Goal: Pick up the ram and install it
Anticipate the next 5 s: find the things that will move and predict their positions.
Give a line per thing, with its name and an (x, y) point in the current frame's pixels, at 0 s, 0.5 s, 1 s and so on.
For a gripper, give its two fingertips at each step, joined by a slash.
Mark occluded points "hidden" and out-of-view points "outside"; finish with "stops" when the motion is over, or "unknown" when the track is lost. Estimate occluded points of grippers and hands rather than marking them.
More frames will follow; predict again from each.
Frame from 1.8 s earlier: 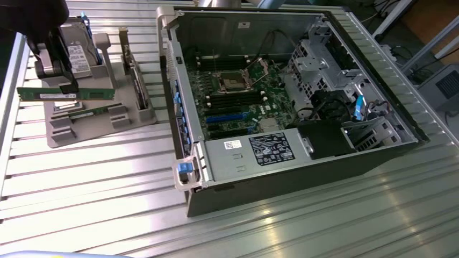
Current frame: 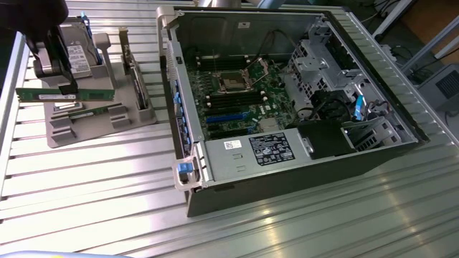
green RAM stick: (65, 95) (64, 94) (64, 94) (62, 92) (62, 91) (61, 89) (59, 88) (58, 87) (57, 86) stops
gripper: (70, 89)/(70, 90) (70, 89)/(70, 90) (69, 88)/(69, 89) (68, 86)/(68, 87) (67, 85)/(67, 86) (66, 83)/(66, 84) (65, 82)/(65, 83) (64, 81)/(64, 82) stops

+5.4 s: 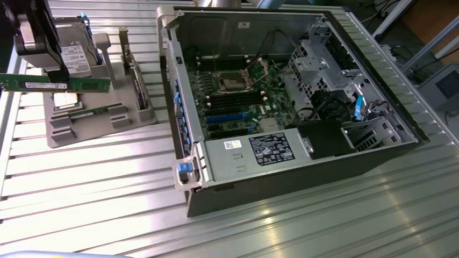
green RAM stick: (54, 84) (53, 82) (51, 80) (50, 79) (48, 78) (47, 77) (46, 76) (44, 74) (43, 73) (41, 71) (39, 69)
gripper: (61, 77)/(61, 78) (59, 75)/(60, 76) (58, 73)/(58, 74) (56, 72)/(56, 72) (55, 71)/(55, 72) (54, 69)/(54, 70) (52, 68)/(52, 69) (51, 66)/(51, 67) (50, 65)/(50, 65) stops

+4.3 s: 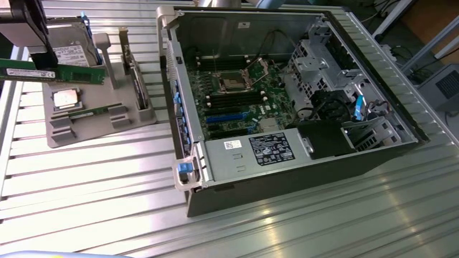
green RAM stick: (42, 72) (40, 70) (38, 68) (37, 66) (35, 64) (33, 63) (31, 61) (29, 60) (28, 60) stops
gripper: (49, 64)/(49, 65) (48, 63)/(48, 63) (47, 61)/(46, 62) (44, 58)/(44, 59) (42, 56)/(42, 56) (40, 53)/(39, 54) (38, 51)/(38, 52) (36, 50)/(36, 51) (35, 50)/(34, 50) stops

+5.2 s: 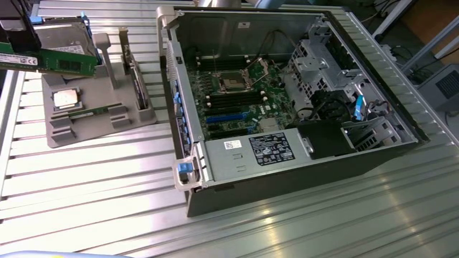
green RAM stick: (25, 59) (23, 58) (21, 54) (21, 53) (24, 48) (28, 36) (33, 25) (39, 18) (47, 15) (57, 14) (65, 14)
gripper: (31, 48)/(31, 49) (29, 47)/(29, 48) (26, 44)/(26, 44) (25, 41)/(25, 42) (30, 39)/(30, 40) (37, 27)/(37, 28) (41, 14)/(41, 15) (46, 6)/(46, 7) (57, 6)/(58, 7) (66, 5)/(66, 6) (74, 5)/(74, 6)

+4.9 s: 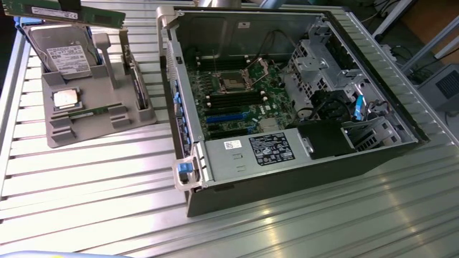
green RAM stick: (64, 14) (71, 14) (78, 13) (85, 13) (94, 12) (98, 12) (103, 12) (106, 12) (108, 12) (111, 12) (113, 12)
gripper: (73, 5)/(73, 6) (80, 4)/(80, 5) (86, 4)/(86, 5) (94, 4)/(94, 5) (101, 4)/(101, 5) (105, 4)/(106, 5) (110, 4)/(110, 5) (112, 4)/(113, 5) (115, 4)/(115, 5) (117, 4)/(118, 5) (120, 4)/(120, 5)

